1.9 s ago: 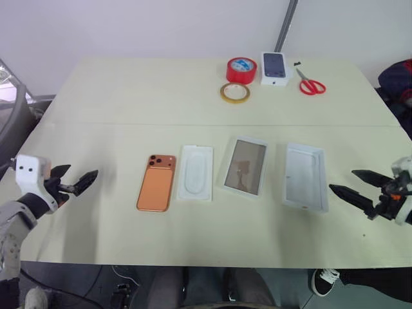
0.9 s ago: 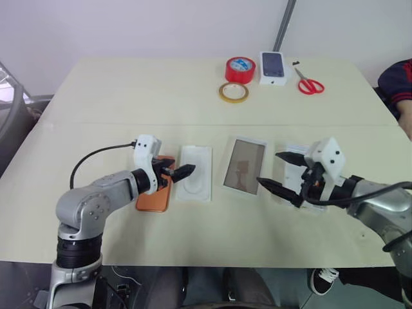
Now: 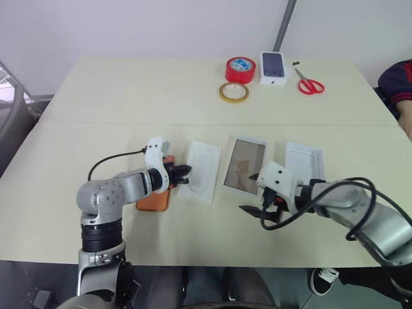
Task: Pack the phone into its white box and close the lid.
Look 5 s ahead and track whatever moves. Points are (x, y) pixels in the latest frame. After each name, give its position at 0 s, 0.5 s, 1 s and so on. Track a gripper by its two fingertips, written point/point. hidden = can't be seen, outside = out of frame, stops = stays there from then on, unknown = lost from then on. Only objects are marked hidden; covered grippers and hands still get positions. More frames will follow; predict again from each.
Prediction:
white insert tray: (200, 171) (184, 152) (196, 154) (209, 163) (215, 170) (213, 170) stops
white box base: (245, 167) (237, 169) (222, 170) (216, 170) (215, 170) stops
left gripper: (192, 167)/(189, 181) (174, 151)/(172, 162) (185, 152)/(182, 163) (200, 158)/(194, 169) (202, 165)/(192, 174) (185, 177)/(176, 176) (173, 187)/(164, 178) (172, 184)/(164, 176) (171, 184)/(163, 176) (153, 171)/(133, 164) (149, 178)/(127, 174)
right gripper: (239, 206)/(248, 178) (233, 196)/(245, 179) (232, 197)/(238, 173) (239, 190)/(246, 164) (236, 177)/(244, 156) (220, 167)/(224, 156) (204, 158)/(205, 154) (207, 156)/(209, 153) (216, 174)/(216, 171) (199, 162)/(200, 159) (178, 175)/(178, 172)

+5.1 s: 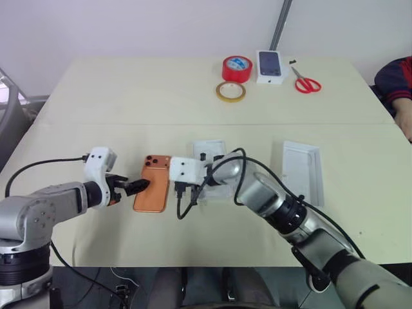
orange phone: (154, 183) (158, 184) (160, 183) (159, 181) (163, 174) (174, 154) (197, 156) (210, 164) (214, 167) (213, 168) (217, 169)
left gripper: (150, 182)/(129, 179) (165, 188)/(144, 188) (165, 183)/(144, 187) (168, 186)/(153, 190) (164, 173)/(157, 179) (172, 154)/(166, 161) (196, 155)/(190, 161) (210, 161)/(204, 166) (211, 161)/(199, 170) (185, 168)/(181, 173) (200, 169)/(198, 172)
right gripper: (173, 182)/(173, 178) (173, 185)/(173, 181) (174, 184)/(174, 180) (173, 185)/(173, 181) (188, 176)/(188, 173) (224, 155)/(225, 152) (245, 157)/(246, 154) (251, 165)/(252, 162) (250, 166)/(251, 164) (242, 162)/(243, 159) (234, 172)/(234, 169)

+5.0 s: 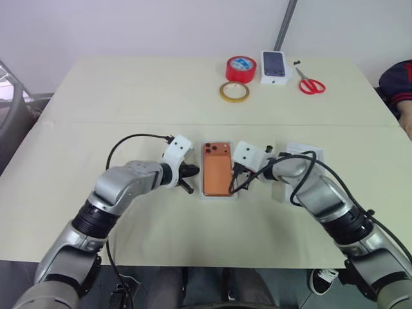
orange phone: (217, 169) (262, 186) (274, 192) (273, 192) (274, 192) (272, 191) (270, 191) (273, 191) (273, 192) hidden hidden
white box base: (218, 170) (263, 187) (275, 192) (275, 192) (275, 192) (273, 191) (271, 191) (274, 192) (275, 192) (276, 192) (279, 192)
white box lid with phone picture: (305, 176) (319, 181) (323, 181) (323, 180) (311, 180) (277, 179) (242, 178) (246, 179) (260, 180) (268, 183) (276, 188)
left gripper: (200, 169)/(198, 172) (242, 185)/(240, 188) (243, 182)/(241, 185) (223, 177)/(221, 180) (218, 184)/(216, 187) (218, 177)/(216, 179) (218, 169)/(216, 171) (228, 175)/(226, 177) (227, 175)/(224, 177) (239, 184)/(236, 186) (251, 191)/(249, 193)
right gripper: (234, 172)/(234, 169) (279, 188)/(279, 185) (293, 190)/(299, 182) (295, 187)/(306, 176) (285, 183)/(292, 181) (260, 177)/(267, 180) (235, 171)/(243, 178) (257, 169)/(262, 171) (283, 181)/(287, 175) (288, 190)/(291, 183) (294, 195)/(297, 189)

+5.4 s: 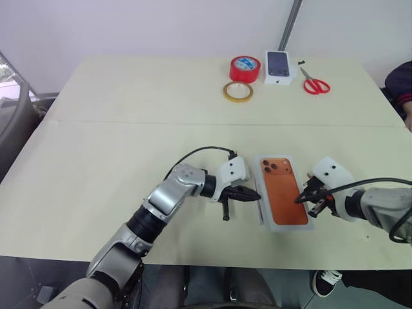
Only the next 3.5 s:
white box lid with phone picture: (283, 192) (281, 188) (281, 189) (281, 190) (280, 191) (277, 191) (274, 191) (274, 191)
left gripper: (261, 196)/(259, 198) (257, 187)/(255, 189) (257, 189)/(255, 191) (257, 192)/(255, 194) (254, 186)/(252, 188) (259, 185)/(257, 187) (221, 163)/(219, 165) (158, 142)/(156, 145)
right gripper: (298, 199)/(301, 194) (297, 195)/(299, 191) (297, 195)/(299, 192) (296, 197)/(298, 194) (302, 199)/(303, 196) (294, 211)/(296, 208) (297, 189)/(298, 186) (310, 153)/(312, 150)

